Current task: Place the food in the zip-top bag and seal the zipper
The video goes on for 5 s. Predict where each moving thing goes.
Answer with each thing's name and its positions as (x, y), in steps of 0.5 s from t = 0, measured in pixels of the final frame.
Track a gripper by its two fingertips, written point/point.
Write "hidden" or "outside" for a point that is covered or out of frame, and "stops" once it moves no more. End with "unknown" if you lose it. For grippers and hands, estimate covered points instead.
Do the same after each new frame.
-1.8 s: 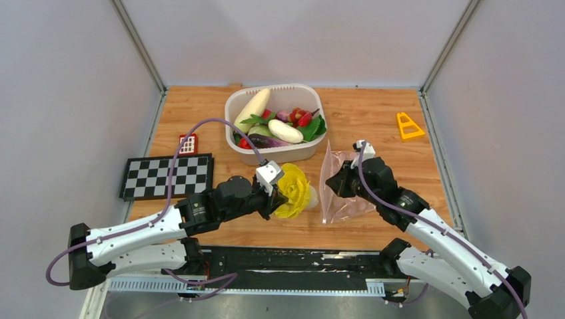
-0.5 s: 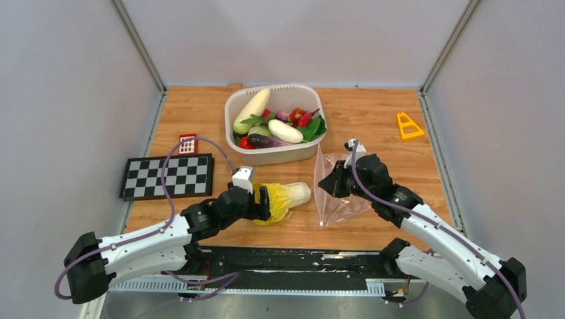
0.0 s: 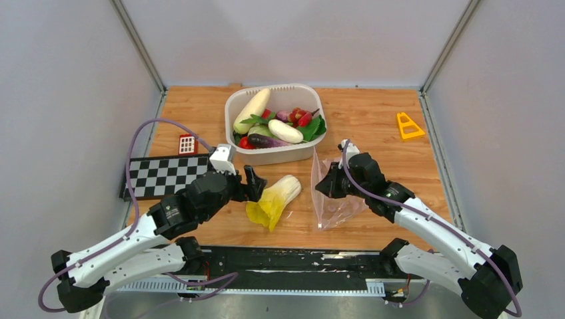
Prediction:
clear zip-top bag: (338, 190) (336, 189) (335, 189) (335, 187) (337, 187) (343, 192) (353, 195) (349, 195) (341, 189) (338, 187) (336, 186)
robot's left gripper: (244, 178)/(267, 181) (293, 193)/(309, 201) (304, 188)/(313, 192) (311, 187)/(311, 187) (300, 178)/(300, 178) (300, 178)/(307, 180) (318, 180)/(328, 185) (315, 178)/(315, 178) (296, 177)/(296, 177) (290, 177)/(305, 183) (279, 175)/(300, 186)
robot's right gripper: (316, 187)/(317, 187) (313, 182)/(314, 182) (314, 182)/(314, 182) (318, 183)/(319, 183) (350, 180)/(351, 180) (349, 185)/(350, 185) (336, 186)/(337, 186) (333, 189)/(334, 188) (348, 178)/(349, 178) (341, 182)/(342, 182) (330, 180)/(331, 180)

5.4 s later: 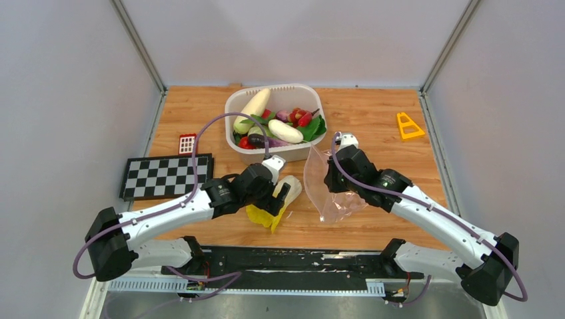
yellow napa cabbage: (275, 201) (276, 206) (281, 190) (288, 190) (293, 195) (294, 193) (298, 199) (305, 200) (312, 200) (309, 194) (308, 189)
clear zip-top bag: (334, 187) (334, 187) (334, 187) (337, 186) (342, 186) (347, 193) (343, 188) (338, 181) (334, 174) (335, 171) (336, 169)
robot's left gripper: (261, 191)/(282, 204) (267, 206)/(274, 210) (267, 191)/(268, 193) (285, 199)/(286, 201) (277, 202)/(279, 203) (290, 195)/(291, 196) (296, 203)/(297, 205) (299, 187)/(309, 196) (276, 159)/(293, 176) (262, 196)/(280, 203) (267, 195)/(278, 197)
robot's right gripper: (326, 180)/(327, 180) (325, 181)/(326, 181) (325, 181)/(326, 181) (324, 180)/(325, 180) (324, 180)/(325, 180) (315, 188)/(315, 187) (311, 189)/(312, 189) (308, 195)/(309, 195) (321, 175)/(321, 175) (321, 166)/(322, 166) (321, 164)/(321, 164)

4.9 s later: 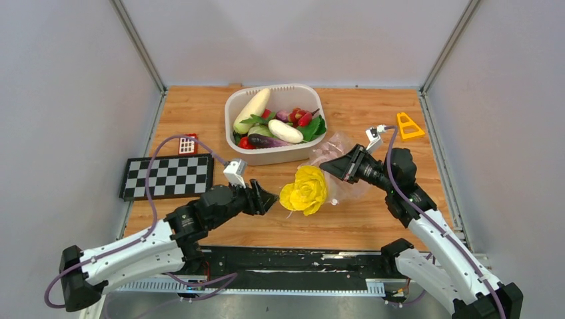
robot's left gripper: (266, 194)/(278, 196) (267, 196)/(280, 196) (296, 186)/(307, 189) (303, 181)/(313, 184) (300, 176)/(305, 178) (298, 176)/(306, 179) (277, 172)/(290, 177) (273, 195)/(285, 198) (295, 186)/(304, 190) (302, 184)/(306, 185) (296, 178)/(305, 182)

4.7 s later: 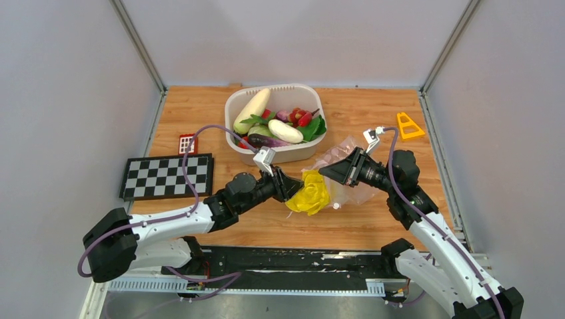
yellow napa cabbage: (313, 192) (311, 192) (318, 198) (305, 181) (304, 172) (311, 178) (317, 196) (323, 177) (349, 178) (361, 182) (357, 186)
clear zip-top bag: (339, 174) (339, 176) (348, 193) (309, 171) (318, 174) (313, 181) (322, 191) (326, 179) (351, 175) (359, 178) (357, 183)
robot's left gripper: (301, 182)/(305, 183) (294, 175)/(305, 179) (311, 180)/(311, 180) (302, 154)/(302, 154) (301, 150)/(301, 150) (289, 152)/(289, 152) (297, 158)/(297, 158) (299, 153)/(299, 153) (292, 137)/(314, 147) (254, 133)/(278, 139) (256, 120)/(280, 127)
robot's right gripper: (319, 170)/(320, 170) (318, 172)/(319, 172) (318, 174)/(319, 174) (319, 169)/(320, 169) (321, 159)/(321, 159) (334, 166)/(335, 165) (335, 162)/(335, 161) (350, 157)/(351, 156) (383, 134)/(384, 134) (349, 166)/(350, 166) (343, 165)/(344, 165)

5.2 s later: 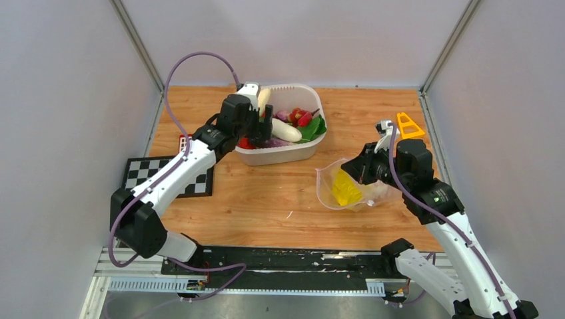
purple eggplant: (269, 142) (269, 142) (269, 142) (269, 143) (268, 142) (264, 140) (274, 151) (297, 180) (309, 189) (324, 194) (334, 190)
robot's left gripper: (248, 123)/(272, 127) (244, 131)/(267, 136) (252, 134)/(270, 144) (257, 137)/(268, 146) (256, 140)/(261, 144) (249, 140)/(254, 144) (247, 135)/(252, 141) (277, 179)/(281, 186) (288, 183)/(293, 189) (308, 188)/(314, 194) (319, 185)/(325, 191)

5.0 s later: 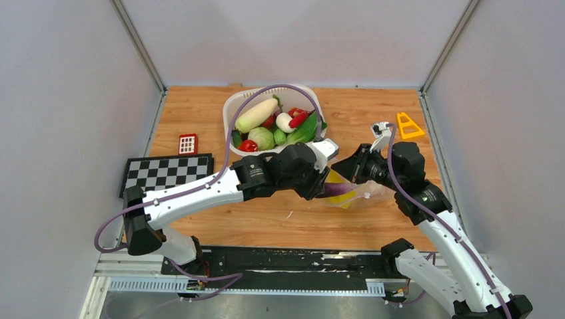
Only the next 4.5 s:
yellow napa cabbage: (353, 189) (355, 187) (355, 183) (350, 179) (346, 177) (347, 178) (347, 179) stops
purple eggplant: (334, 189) (345, 191) (345, 195) (344, 192) (340, 191) (342, 193) (343, 196) (342, 199) (341, 197) (345, 195)
robot's left gripper: (317, 184)/(323, 190) (327, 186)/(333, 192) (337, 181)/(348, 190) (330, 178)/(343, 190) (304, 178)/(319, 191) (318, 188)/(331, 199) (330, 194)/(336, 199) (331, 195)/(339, 203) (323, 200)/(329, 206) (337, 191)/(343, 197)

